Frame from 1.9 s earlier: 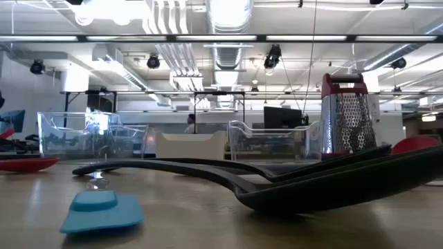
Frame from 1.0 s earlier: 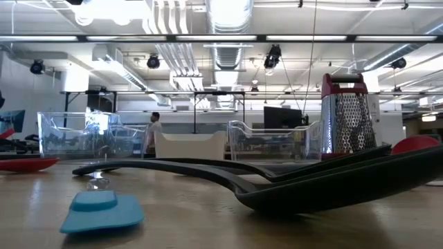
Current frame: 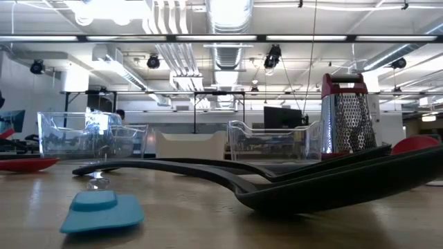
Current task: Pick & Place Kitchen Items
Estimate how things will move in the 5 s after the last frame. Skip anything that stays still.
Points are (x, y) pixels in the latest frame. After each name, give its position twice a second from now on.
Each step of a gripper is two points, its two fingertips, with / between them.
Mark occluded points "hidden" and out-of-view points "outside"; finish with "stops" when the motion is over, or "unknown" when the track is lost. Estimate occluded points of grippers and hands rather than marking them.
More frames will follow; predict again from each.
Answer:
robot's left gripper: outside outside outside outside outside outside (136, 26)/(135, 22) (142, 74)/(140, 73) (139, 100)/(134, 99) (131, 133)/(125, 136) (135, 155)/(128, 160)
robot's right gripper: outside outside outside outside (284, 25)/(285, 27) (276, 47)/(276, 48) (274, 45)/(274, 46) (275, 40)/(275, 42) (275, 41)/(275, 42) (275, 42)/(275, 43) (277, 47)/(278, 48)

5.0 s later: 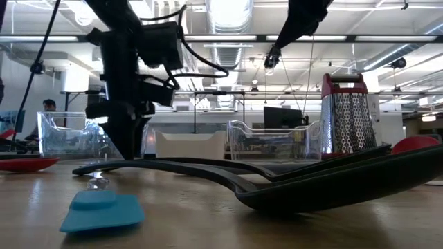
thin metal utensil: hidden hidden hidden (155, 113) (193, 75) (193, 100) (193, 121) (199, 129) (197, 134) hidden hidden
robot's left gripper: (135, 155)/(128, 160) (133, 164)/(127, 169) (130, 162)/(128, 163) (158, 110)/(158, 110) (187, 78)/(187, 79) (195, 100)/(195, 100) (189, 126)/(189, 127) (188, 135)/(188, 136) (182, 142)/(182, 142) (182, 148)/(183, 148) (183, 147)/(185, 148)

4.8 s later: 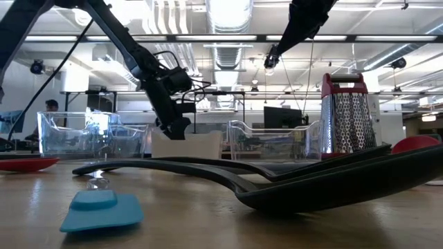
robot's left gripper: (182, 148)/(184, 148) (184, 141)/(188, 142) (170, 112)/(173, 112) (163, 72)/(163, 67) (142, 14)/outside (80, 39)/(55, 23) (43, 92)/(2, 77) outside outside outside outside

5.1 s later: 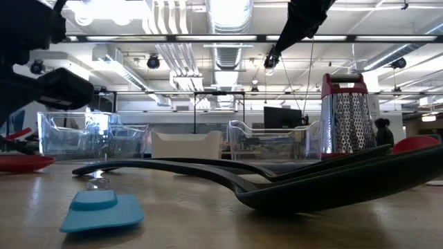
orange spatula with clear handle: hidden (26, 116) (77, 79) (126, 48) (118, 79) (110, 109) (103, 135) (100, 151) (100, 156) stops
clear plastic bin: (80, 136) (80, 136) (80, 136) (80, 136) (80, 136) (80, 136) (80, 136) (91, 136) (97, 137) stops
robot's left gripper: outside (29, 114)/(22, 114) (121, 53)/(119, 53) (139, 34)/(139, 35) (128, 69)/(129, 69) (123, 103)/(124, 103) (116, 128)/(117, 128) (112, 145)/(113, 145) (112, 149)/(115, 151) (110, 131)/(117, 134) (84, 112)/(91, 114)

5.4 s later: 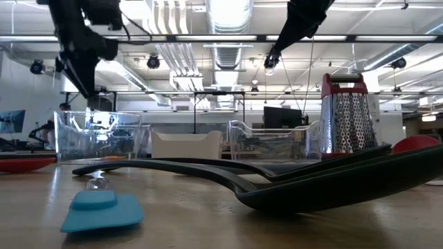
red slotted spoon: (18, 165) (18, 165) (18, 165) (18, 165) (18, 165) (18, 165) (18, 165) (18, 165) (18, 165) (20, 165) (32, 151)
robot's left gripper: (87, 96)/(90, 93) (53, 97)/(46, 94) (56, 118)/(56, 118) (72, 120)/(72, 120) (77, 122)/(77, 122) (91, 97)/(91, 97) (49, 78)/(49, 78) (6, 87)/(6, 82) outside outside outside

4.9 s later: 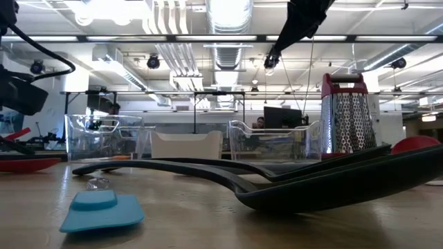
red slotted spoon: (22, 165) (71, 94) (125, 35) (192, 28) (221, 32) (232, 28) (235, 24) (235, 24) (261, 17) (282, 34) (285, 71)
robot's left gripper: outside (25, 119)/(25, 118) (157, 7)/(158, 5) outside (227, 22)/(228, 20) (233, 15)/(234, 12) (235, 6)/(237, 3) (235, 5)/(236, 2) (233, 10)/(238, 0) (208, 19)/(215, 14) (198, 19)/(205, 16)
robot's right gripper: (276, 50)/(276, 51) (276, 50)/(276, 51) (276, 50)/(276, 51) (272, 46)/(272, 47) (262, 37)/(263, 39) (245, 31)/(252, 36) (230, 37)/(239, 42) (233, 36)/(235, 37) (261, 24)/(262, 25) (288, 47)/(289, 48) (300, 80)/(301, 80)

